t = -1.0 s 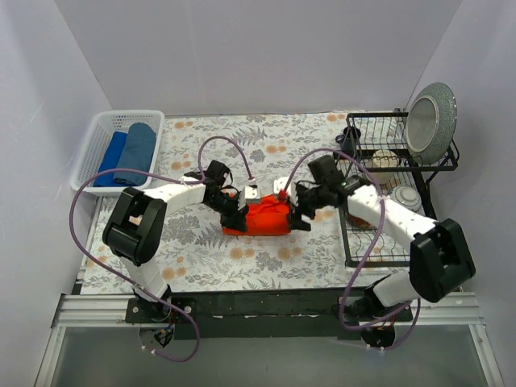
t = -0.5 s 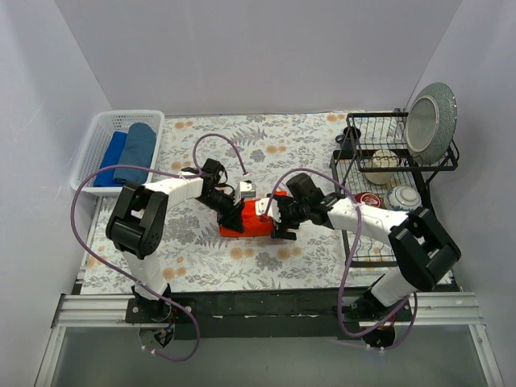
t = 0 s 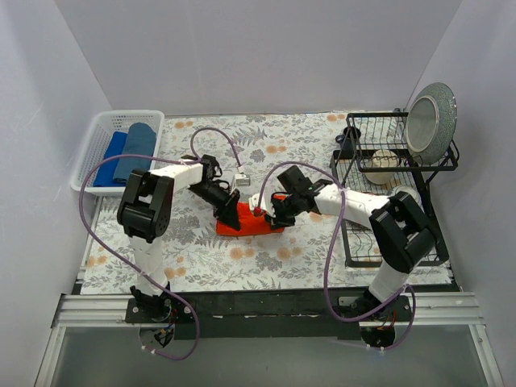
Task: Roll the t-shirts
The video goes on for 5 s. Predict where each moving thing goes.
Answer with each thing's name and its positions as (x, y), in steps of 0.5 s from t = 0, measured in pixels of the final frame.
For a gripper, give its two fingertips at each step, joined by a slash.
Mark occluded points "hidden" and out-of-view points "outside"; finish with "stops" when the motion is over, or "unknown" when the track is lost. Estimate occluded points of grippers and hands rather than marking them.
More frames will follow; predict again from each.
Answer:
orange t-shirt: (251, 220) (251, 218) (251, 218) (253, 216) (257, 209) (258, 203) (256, 210) (256, 215) (250, 212) (245, 216) (244, 215)
robot's left gripper: (240, 227)/(240, 229) (232, 196)/(235, 200) (254, 213)/(254, 228) (253, 215)/(252, 235) (258, 210)/(258, 216) (261, 205)/(261, 208) (263, 216)/(264, 217) (260, 216)/(262, 216) (231, 171)/(243, 172) (235, 202)/(249, 195) (234, 213)/(254, 199)
robot's right gripper: (271, 226)/(271, 224) (276, 222)/(276, 221) (272, 221)/(272, 220) (272, 220)/(272, 220) (275, 217)/(276, 217) (286, 211)/(287, 192) (270, 221)/(268, 195) (269, 224)/(268, 215) (259, 223)/(260, 218) (251, 223)/(252, 222) (250, 220)/(252, 219)

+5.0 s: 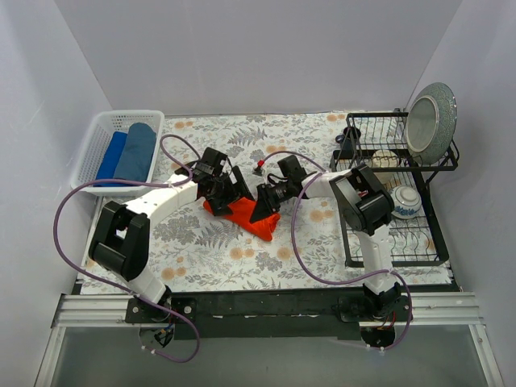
orange t-shirt: (244, 215) (245, 214) (245, 215) (239, 199) (196, 149) (120, 138) (120, 153) (117, 151) (110, 149) (109, 150) (105, 151)
robot's left gripper: (233, 212)/(253, 199) (234, 216)/(251, 200) (238, 215)/(248, 204) (251, 204)/(255, 201) (187, 143)/(190, 143) (125, 139)/(129, 140) (124, 151)/(128, 152) (121, 147)/(126, 149) (108, 145)/(114, 147) (105, 148)/(114, 150) (96, 122)/(124, 127)
robot's right gripper: (250, 220)/(252, 219) (250, 218)/(252, 217) (241, 224)/(243, 221) (255, 214)/(263, 201) (279, 194)/(289, 181) (285, 207)/(296, 195) (292, 209)/(304, 198) (296, 211)/(309, 198) (297, 212)/(310, 199) (300, 219)/(312, 206) (302, 219)/(315, 205)

